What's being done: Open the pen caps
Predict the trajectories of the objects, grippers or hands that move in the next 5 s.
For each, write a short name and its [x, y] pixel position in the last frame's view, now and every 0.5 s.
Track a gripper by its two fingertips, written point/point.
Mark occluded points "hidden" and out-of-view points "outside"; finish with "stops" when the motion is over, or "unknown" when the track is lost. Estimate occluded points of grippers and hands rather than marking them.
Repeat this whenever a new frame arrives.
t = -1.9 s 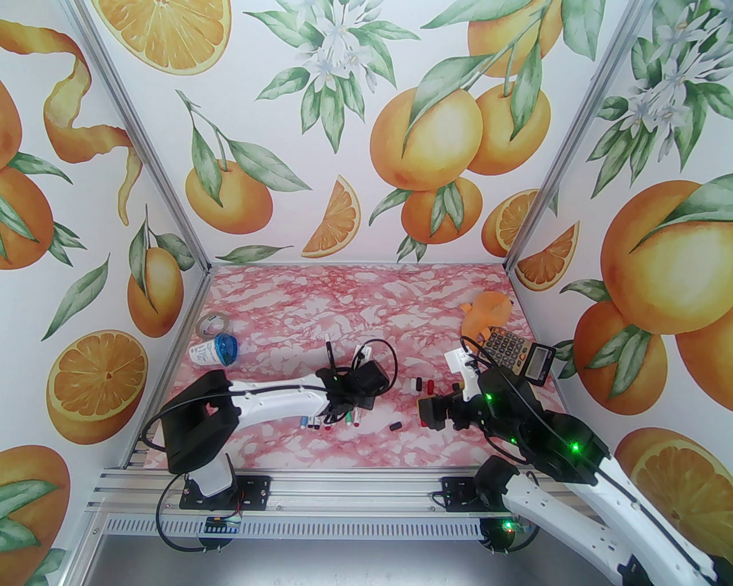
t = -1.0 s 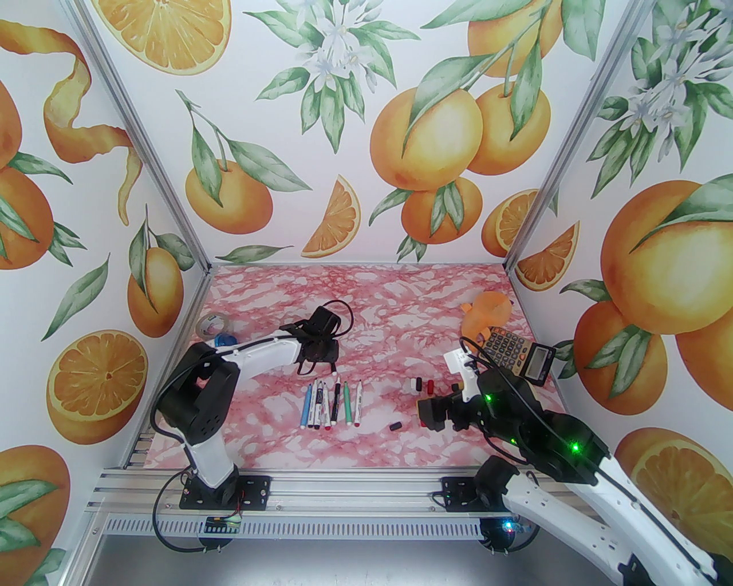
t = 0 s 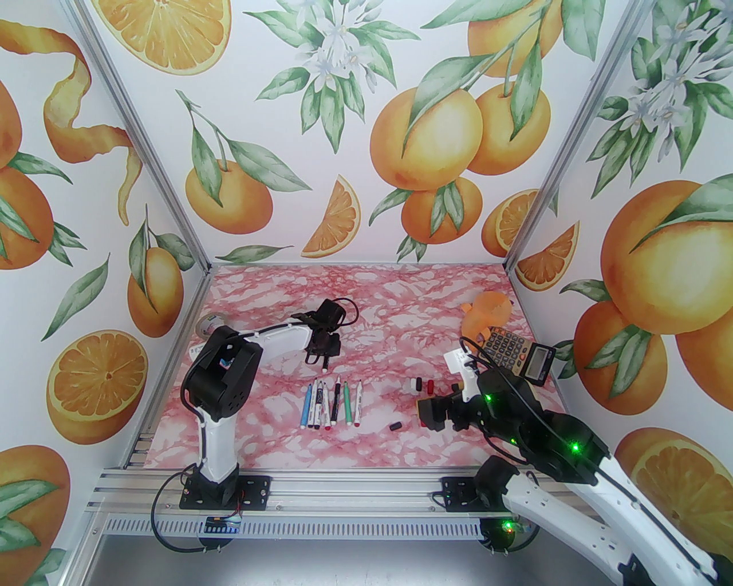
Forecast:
black marker pen: [328, 354] [336, 338] [346, 330] [364, 351] [382, 371] [393, 384] [396, 388] [399, 389] [403, 388] [407, 388] [408, 392]
left gripper: [324, 353]/[332, 354] [333, 335]/[340, 337] [344, 325]/[351, 328] [362, 345]/[369, 348] [381, 365]/[387, 369] [392, 377]/[398, 382] [395, 381]/[401, 385] [398, 383]/[403, 388] [402, 384]/[407, 390] [405, 386]/[411, 391] [405, 390]/[411, 396]
right gripper: [421, 409]/[457, 393] [418, 397]/[453, 385] [415, 385]/[448, 378] [411, 376]/[435, 374] [407, 367]/[422, 371] [405, 362]/[415, 369] [408, 364]/[416, 370] [413, 365]/[420, 371] [418, 366]/[424, 372] [423, 366]/[428, 372] [435, 354]/[441, 359]

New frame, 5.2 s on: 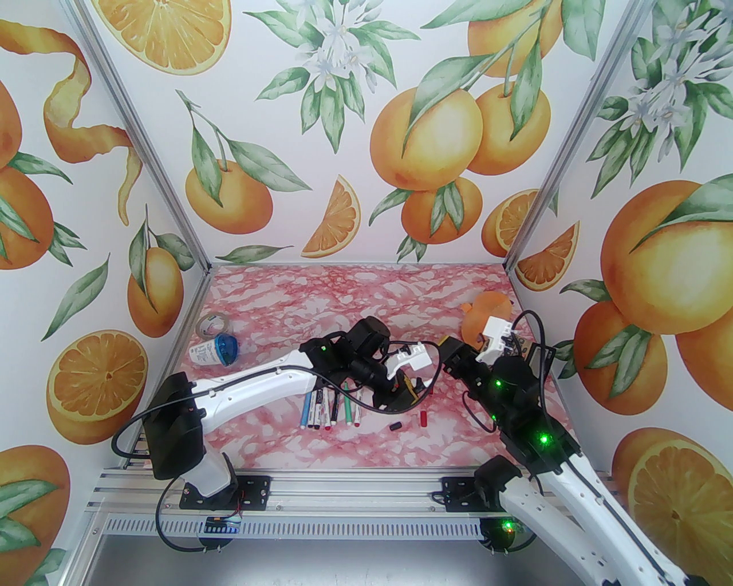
black marker pen: [407, 395] [394, 366] [378, 352] [371, 346] stops
left gripper: [403, 393]/[410, 398] [389, 365]/[396, 370] [375, 351]/[381, 356] stops
right gripper: [441, 346]/[447, 350] [435, 362]/[441, 365] [436, 381]/[443, 383] [433, 398]/[440, 398] [428, 409]/[435, 409] [426, 415]/[434, 415] [426, 417]/[434, 417] [424, 417]/[435, 417] [419, 416]/[434, 415] [402, 414]/[418, 410] [390, 424]/[406, 416]

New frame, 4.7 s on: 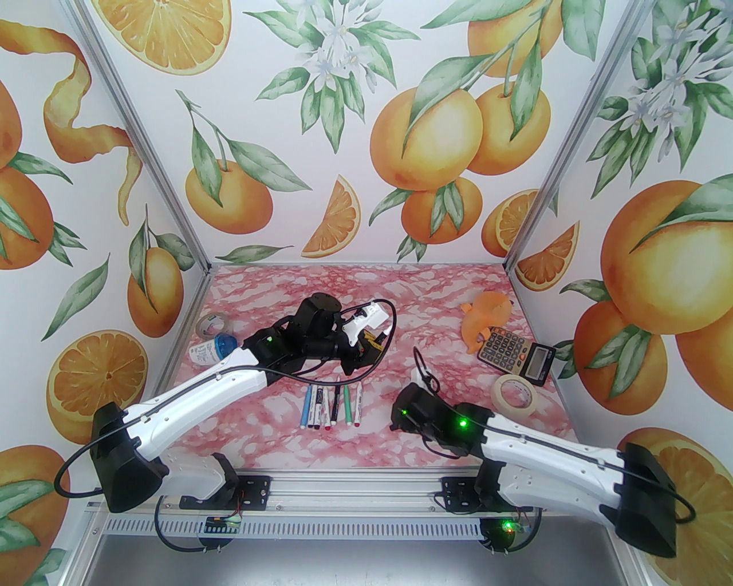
black marker pen: [373, 349] [373, 349] [373, 349] [374, 350] [374, 352] [374, 353] [374, 353] [370, 352] [364, 369] [366, 389] [374, 404]
left gripper: [370, 348]/[377, 353] [370, 348]/[377, 353] [370, 348]/[377, 353] [370, 349]/[377, 354] [371, 351]/[378, 355] [371, 351]/[378, 356] [371, 352]/[378, 357] [367, 351]/[374, 355] [360, 368]/[368, 370] [363, 389]/[371, 390] [371, 406]/[379, 407]
right gripper: [394, 420]/[409, 412] [388, 427]/[405, 418] [383, 433]/[401, 423] [383, 433]/[401, 425] [385, 431]/[402, 425] [390, 429]/[406, 425] [389, 426]/[410, 421] [392, 415]/[418, 404] [431, 411]/[460, 391] [448, 413]/[482, 389] [448, 416]/[482, 394]

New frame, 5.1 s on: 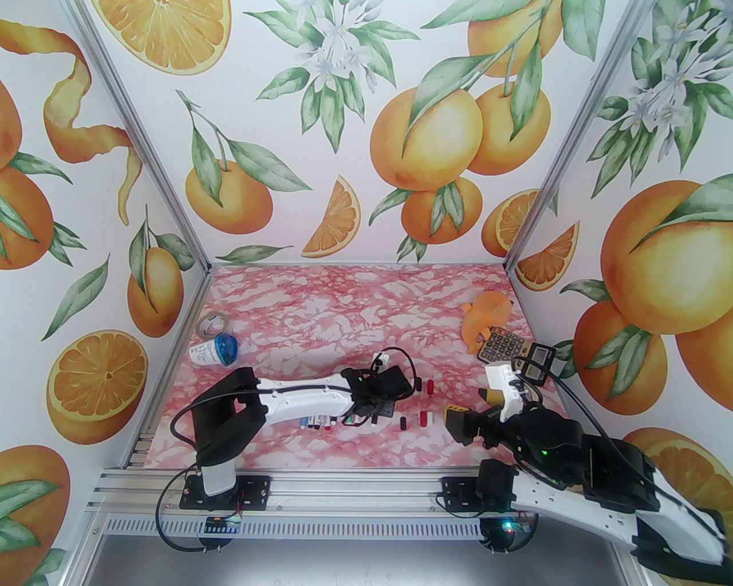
left gripper: [372, 409]/[380, 410] [368, 409]/[376, 410] [366, 409]/[375, 410] [364, 409]/[374, 411] [356, 398]/[375, 402] [328, 359]/[360, 363] [258, 347]/[296, 348] [223, 340]/[270, 341] [222, 334]/[270, 335] [224, 332]/[272, 333] [227, 329]/[274, 332]
right gripper: [448, 415]/[482, 394] [449, 414]/[483, 393] [449, 413]/[483, 393] [449, 412]/[483, 392] [447, 411]/[482, 391] [434, 404]/[472, 386] [400, 387]/[445, 375] [388, 379]/[438, 371] [397, 371]/[452, 363] [413, 358]/[466, 353] [429, 345]/[480, 343]

